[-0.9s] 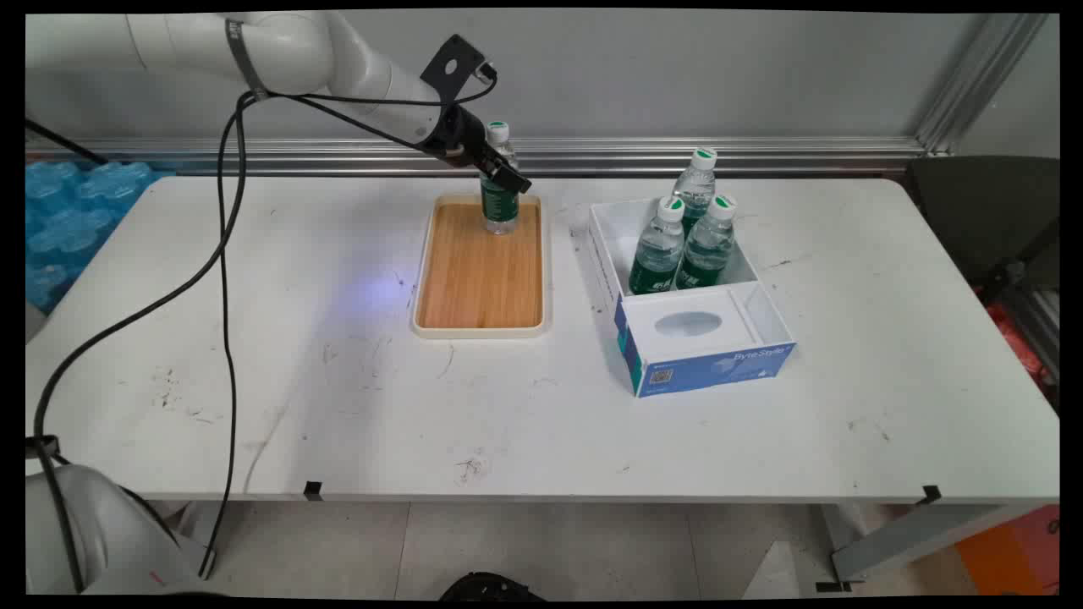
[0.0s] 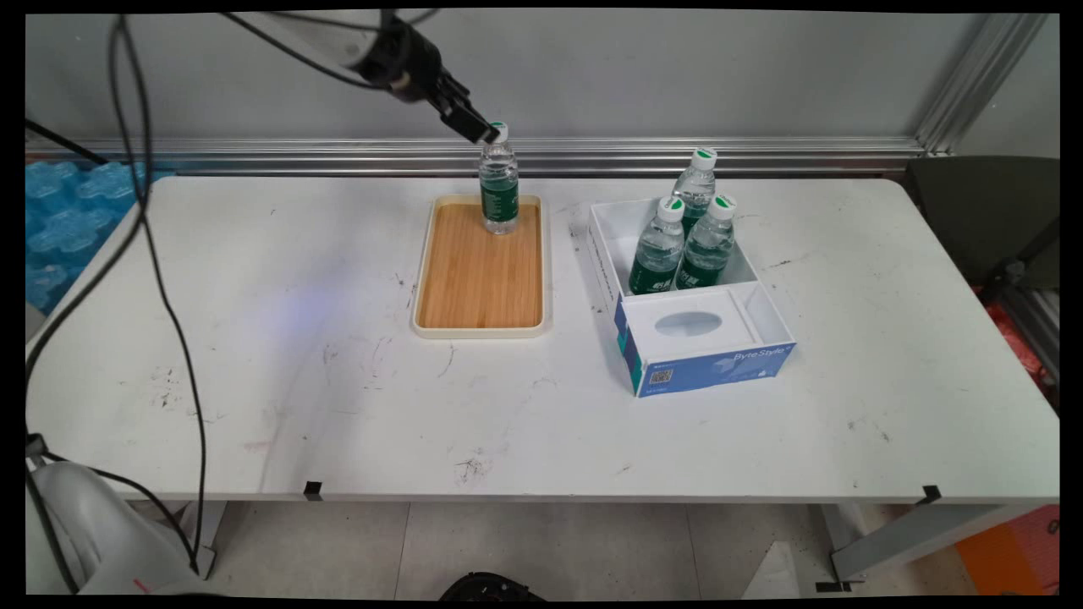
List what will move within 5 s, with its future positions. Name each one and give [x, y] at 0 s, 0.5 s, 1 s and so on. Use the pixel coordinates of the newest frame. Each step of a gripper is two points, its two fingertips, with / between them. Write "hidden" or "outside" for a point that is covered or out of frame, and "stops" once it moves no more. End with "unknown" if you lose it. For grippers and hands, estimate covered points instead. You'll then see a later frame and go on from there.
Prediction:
water bottle with green label: [657, 254] [657, 254] [657, 254] [657, 254] [657, 254] [659, 254] [666, 253] [671, 252] [672, 236] [666, 186] [616, 132]
black robot gripper: [487, 140]/[496, 134] [474, 102]/[496, 106] [521, 117]/[547, 127] [592, 175]/[613, 181] [637, 235]/[653, 236] [659, 264]/[669, 255] [670, 276]/[676, 254] [676, 276]/[680, 251] [675, 258]/[677, 233] [674, 212]/[672, 186] [624, 161]/[624, 137]

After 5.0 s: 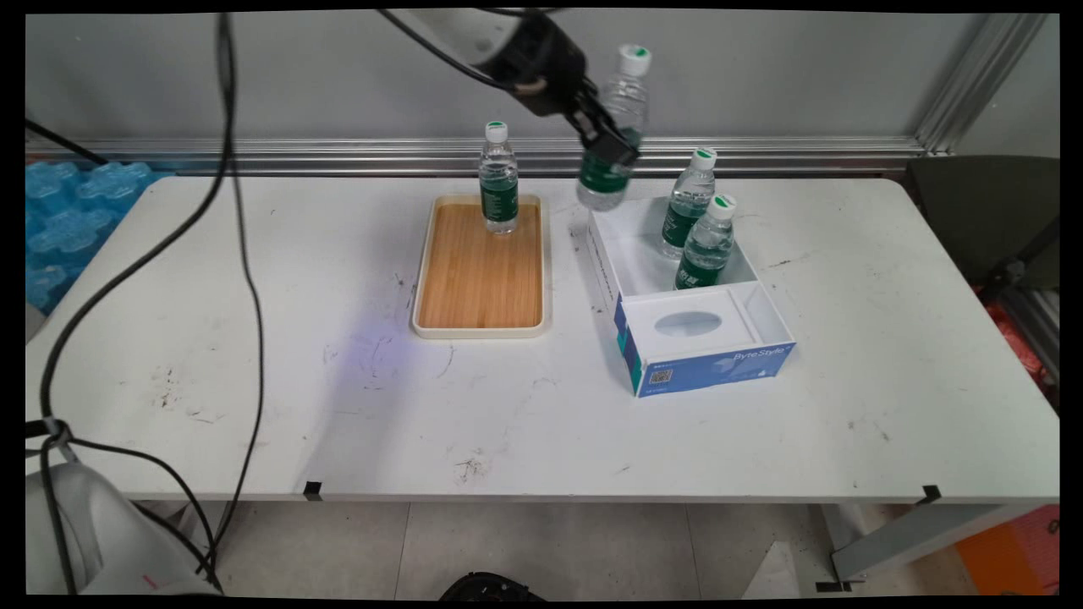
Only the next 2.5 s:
water bottle with green label: [616, 132] [549, 127] [516, 158] [506, 187] [505, 206] [504, 223]
black robot gripper: [624, 161]/[624, 137] [558, 156]/[566, 140] [525, 186]/[533, 170] [512, 214]/[523, 197] [509, 233]/[520, 216] [506, 250]/[518, 233]

